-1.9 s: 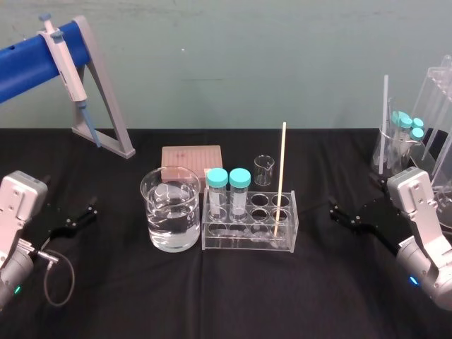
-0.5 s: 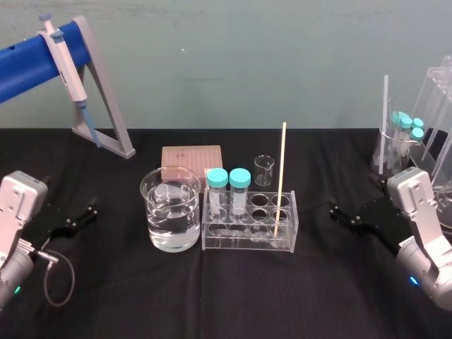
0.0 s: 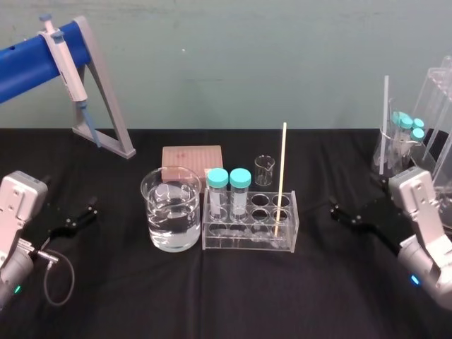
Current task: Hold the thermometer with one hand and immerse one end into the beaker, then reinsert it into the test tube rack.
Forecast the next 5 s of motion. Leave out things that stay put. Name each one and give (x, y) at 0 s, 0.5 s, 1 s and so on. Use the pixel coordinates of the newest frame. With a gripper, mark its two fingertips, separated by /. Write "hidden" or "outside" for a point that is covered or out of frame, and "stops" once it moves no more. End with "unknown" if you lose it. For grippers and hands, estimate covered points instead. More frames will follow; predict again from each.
thin wooden stick (thermometer): (280, 180) (280, 180) (280, 180) (280, 180) (280, 180) (280, 180) (280, 180) (280, 180) (282, 175) (285, 163) (288, 151)
robot's right gripper: (329, 196)/(367, 176) (342, 183)/(384, 161) (325, 177)/(360, 170) (299, 166)/(330, 168) (275, 165)/(306, 163) (262, 157)/(293, 157) (253, 154)/(284, 155) (260, 155)/(279, 156) (271, 155)/(275, 155) (271, 154)/(273, 154) (273, 141)/(275, 140)

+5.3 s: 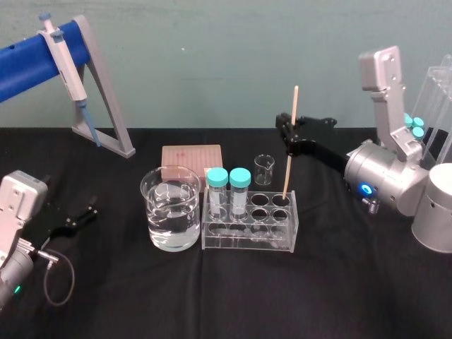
thin wooden stick (thermometer): (290, 144) (288, 113) (252, 102) (194, 106) (175, 125) (165, 147) (165, 166) (166, 171) stops
robot's right gripper: (276, 121)/(279, 120) (277, 86)/(280, 85) (236, 53)/(239, 51) (167, 79)/(170, 77) (145, 105)/(147, 103) (143, 125)/(145, 124) (145, 141)/(148, 140) (146, 146)/(148, 145) stops

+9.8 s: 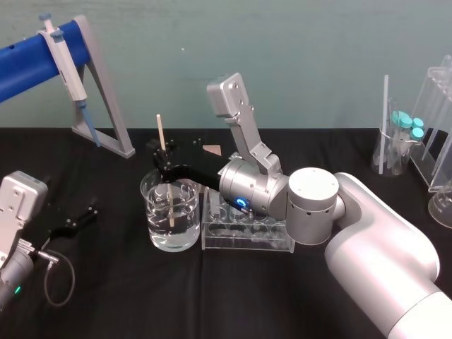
thin wooden stick (thermometer): (166, 171) (170, 142) (197, 96) (255, 100) (291, 113) (291, 132) (286, 139) (280, 151) (278, 160) (278, 169) (275, 173)
robot's right gripper: (146, 145)/(148, 144) (147, 119)/(149, 118) (178, 57)/(181, 56) (263, 44)/(266, 43) (274, 94)/(277, 93) (278, 107)/(281, 106) (268, 115)/(271, 114) (264, 128)/(266, 126) (261, 136)/(264, 135) (262, 148)/(264, 146) (259, 151)/(265, 147)

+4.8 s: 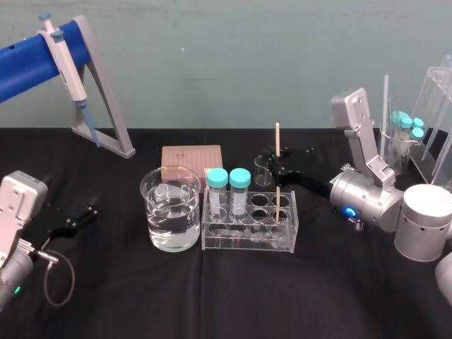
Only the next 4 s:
thin wooden stick (thermometer): (278, 173) (272, 174) (268, 177) (270, 182) stops
robot's right gripper: (262, 151)/(264, 150) (255, 152)/(269, 143) (249, 156)/(277, 140) (262, 147)/(293, 131) (279, 141)/(313, 127) (311, 151)/(350, 144) (312, 169)/(350, 164) stops

